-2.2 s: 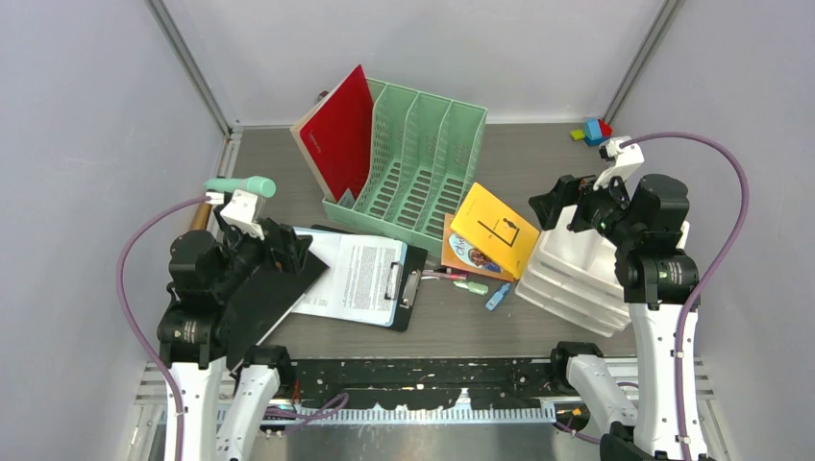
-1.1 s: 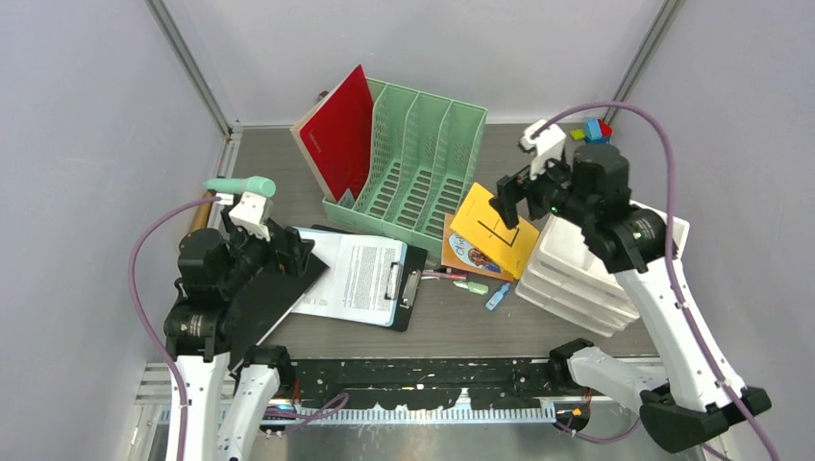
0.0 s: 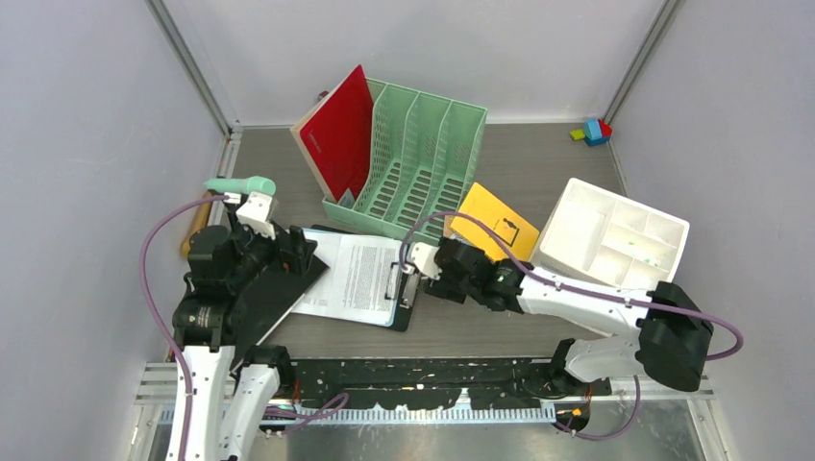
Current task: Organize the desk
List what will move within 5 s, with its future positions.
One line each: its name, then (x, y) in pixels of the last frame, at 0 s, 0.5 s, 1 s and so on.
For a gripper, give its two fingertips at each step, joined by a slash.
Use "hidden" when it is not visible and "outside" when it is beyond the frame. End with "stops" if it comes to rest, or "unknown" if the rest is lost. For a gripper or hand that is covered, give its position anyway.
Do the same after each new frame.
orange illustrated book: (479, 247) (479, 245) (469, 242) (450, 217) (429, 179) (429, 153) (421, 153) hidden hidden (407, 151) (375, 132)
robot's left gripper: (278, 228)/(316, 240) (277, 228)/(315, 240) (277, 228)/(316, 240) (289, 219)/(324, 232) (306, 187)/(338, 196) (347, 165)/(383, 177) (387, 169)/(422, 189) (401, 175)/(422, 188) (409, 184)/(410, 185) (389, 180)/(390, 181) (347, 151)/(348, 151)
robot's right gripper: (449, 282)/(460, 253) (446, 270)/(452, 253) (445, 250)/(446, 246) (430, 225)/(432, 222) (424, 172)/(428, 168) (432, 115)/(436, 114) (434, 120)/(438, 121) (431, 127)/(435, 128) (432, 131)/(439, 133) (426, 123)/(463, 130) (442, 131)/(478, 130)

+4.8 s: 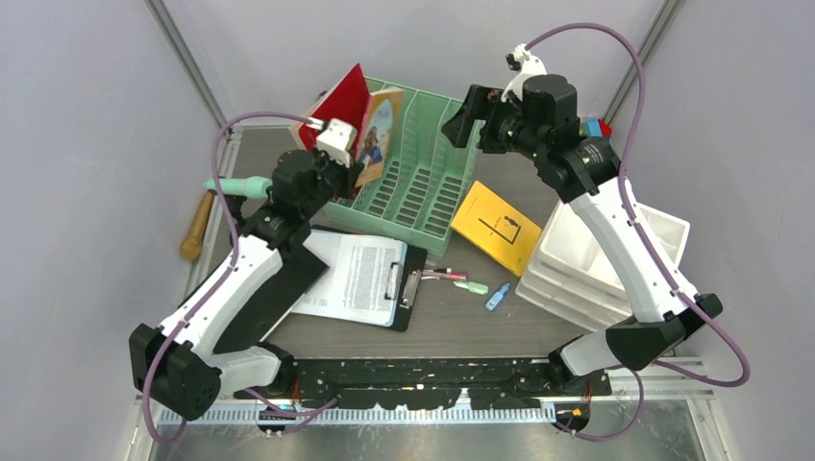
orange illustrated book: (377, 135) (372, 124) (379, 127) (387, 142) (384, 150) (379, 165) (380, 159) (381, 160) (385, 168) stops
robot's left gripper: (360, 163)/(362, 163) (356, 152)/(358, 152) (366, 152)/(367, 152) (378, 173)/(380, 173) (376, 169)/(380, 170) (371, 167)/(383, 171) (376, 150)/(378, 150) (374, 145)/(401, 154) (347, 137)/(383, 150) (339, 174)/(373, 191) (337, 181)/(371, 199)
robot's right gripper: (444, 128)/(480, 130) (443, 142)/(479, 139) (444, 149)/(480, 145) (449, 147)/(485, 144) (449, 149)/(485, 147) (449, 151)/(485, 149) (451, 152)/(486, 151) (453, 177)/(486, 168) (450, 233)/(478, 212) (463, 254)/(483, 233) (464, 245)/(484, 226)

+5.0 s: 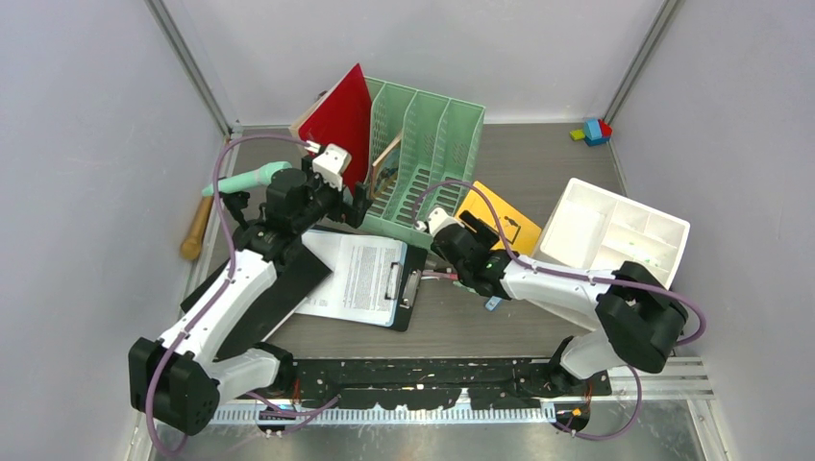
yellow book: (495, 229) (496, 229) (497, 227) (496, 213) (492, 187) (479, 174) (458, 197) (450, 226) (443, 243) (420, 241) (418, 242)
robot's left gripper: (337, 181)/(371, 200) (337, 189)/(369, 209) (341, 191)/(372, 212) (341, 190)/(373, 211) (346, 177)/(378, 199) (367, 160)/(395, 176) (373, 155)/(397, 180) (396, 181)/(400, 225) (421, 230)/(421, 234) (396, 232)/(396, 238) (394, 231)/(394, 237)
robot's right gripper: (465, 245)/(484, 226) (468, 242)/(483, 227) (472, 236)/(482, 225) (475, 226)/(479, 220) (474, 174)/(481, 169) (472, 151)/(480, 146) (445, 180)/(452, 174) (431, 222)/(435, 215) (429, 227)/(433, 219) (463, 222)/(482, 197) (477, 260)/(495, 227)

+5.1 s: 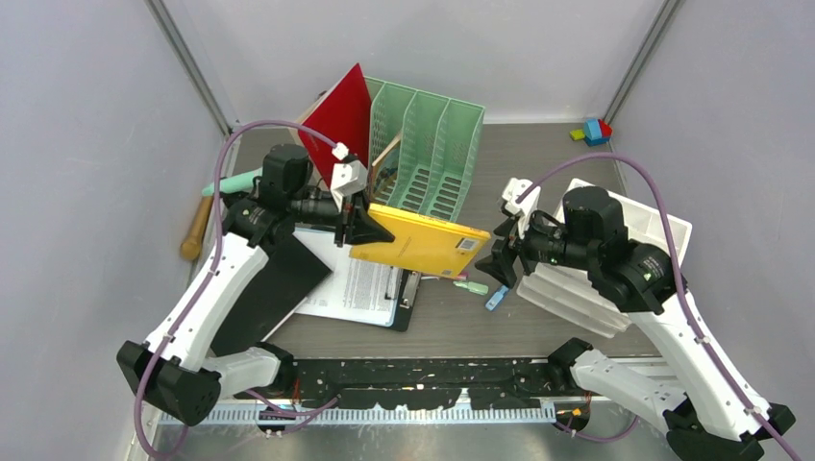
yellow book: (419, 242) (426, 229) (425, 220) (450, 169) (452, 158) (437, 156) (415, 167) (402, 173) (399, 175) (398, 175) (396, 165)
robot's left gripper: (395, 231)/(395, 236) (399, 218)/(398, 223) (394, 210)/(393, 225) (359, 137)/(385, 159) (356, 141)/(384, 133) (368, 151)/(385, 127) (379, 167)/(393, 142) (386, 177)/(399, 154) (389, 182)/(400, 163) (383, 177)/(392, 165) (386, 170)/(387, 167)
robot's right gripper: (477, 262)/(494, 230) (464, 258)/(477, 231) (463, 248)/(466, 242) (484, 198)/(489, 192) (466, 168)/(471, 162) (447, 174)/(450, 168) (419, 194)/(419, 189) (405, 198)/(406, 194) (402, 204)/(403, 200) (407, 204)/(407, 200) (408, 206)/(410, 198)

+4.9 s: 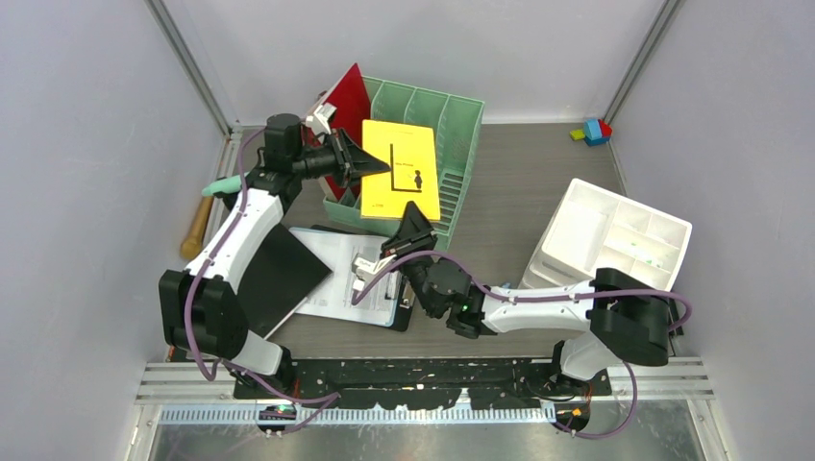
yellow book: (400, 171) (359, 115) (353, 100) (363, 118) (373, 137) (380, 149) (381, 154) stops
robot's left gripper: (387, 171)/(388, 168) (350, 118)/(351, 115) (341, 100)/(345, 101) (355, 95)/(359, 97) (372, 122)/(376, 124) (378, 153)/(382, 155) (373, 146)/(384, 150) (374, 145)/(381, 148) (373, 139)/(378, 141) (377, 137)/(382, 139) (367, 133)/(386, 140)
robot's right gripper: (408, 204)/(409, 199) (428, 205)/(439, 182) (488, 167)/(522, 146) (499, 174)/(532, 154) (502, 178)/(535, 157) (504, 181)/(538, 161) (504, 183)/(537, 163) (503, 185)/(536, 164) (502, 188)/(534, 167) (499, 192)/(529, 171) (496, 200)/(525, 177)

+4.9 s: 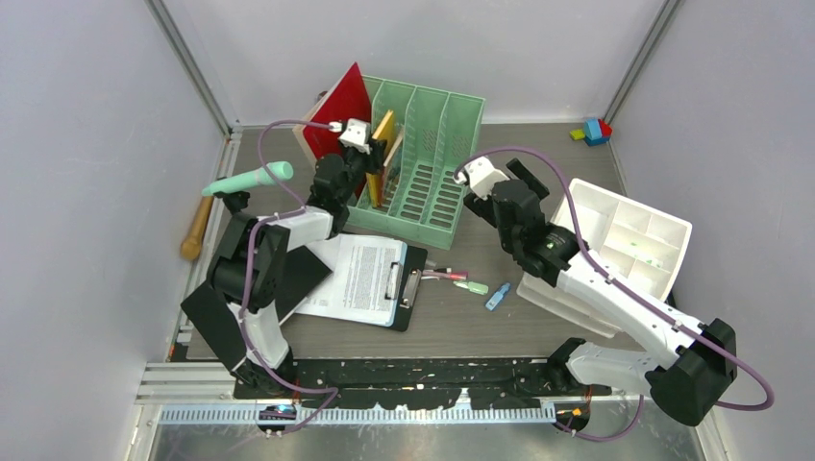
black book: (256, 289) (256, 289) (256, 289) (256, 289) (256, 289) (256, 289) (256, 289) (255, 285) (256, 276) (270, 261) (295, 245)
robot's left gripper: (372, 135)/(386, 139) (335, 121)/(374, 138) (289, 207)/(323, 237) (274, 271)/(302, 303) (271, 285)/(293, 319) (271, 293)/(288, 327) (271, 291)/(285, 322) (277, 302)/(284, 319) (277, 296)/(280, 301) (279, 279)/(282, 285) (285, 244)/(288, 251)
robot's right gripper: (498, 196)/(528, 174) (483, 220)/(510, 190) (466, 242)/(491, 210) (460, 255)/(484, 224) (461, 258)/(484, 228) (461, 257)/(484, 227) (461, 258)/(484, 228) (461, 258)/(484, 228) (461, 258)/(484, 228) (461, 259)/(483, 229) (440, 237)/(462, 204)

